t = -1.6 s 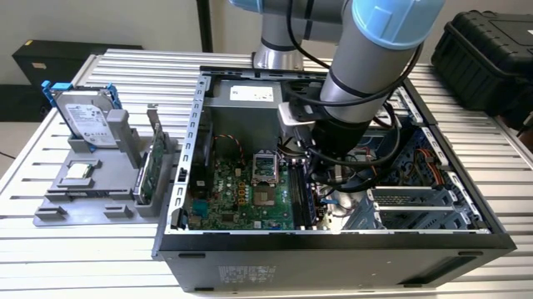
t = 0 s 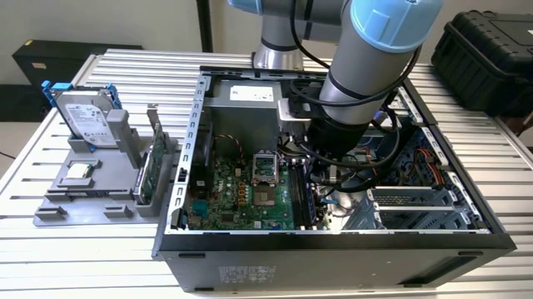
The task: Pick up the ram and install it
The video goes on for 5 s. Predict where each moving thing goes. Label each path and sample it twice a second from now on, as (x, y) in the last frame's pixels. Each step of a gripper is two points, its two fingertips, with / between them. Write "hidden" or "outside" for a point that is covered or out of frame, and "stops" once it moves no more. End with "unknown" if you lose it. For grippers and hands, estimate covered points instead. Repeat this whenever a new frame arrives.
black hard case: (488, 62) (488, 62) (488, 62) (488, 62) (488, 62) (488, 62) (489, 60) (495, 50) (494, 35) (485, 9) hidden

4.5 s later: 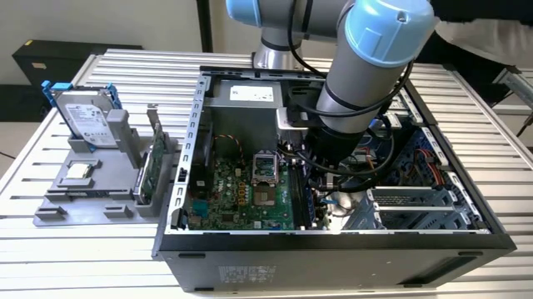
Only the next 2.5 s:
black hard case: (485, 9) hidden hidden hidden hidden (72, 39)
gripper: (308, 186)/(308, 186) (308, 186)/(308, 186) (309, 181)/(309, 181) (312, 174)/(312, 174) (315, 166)/(315, 166) (317, 159)/(317, 159)

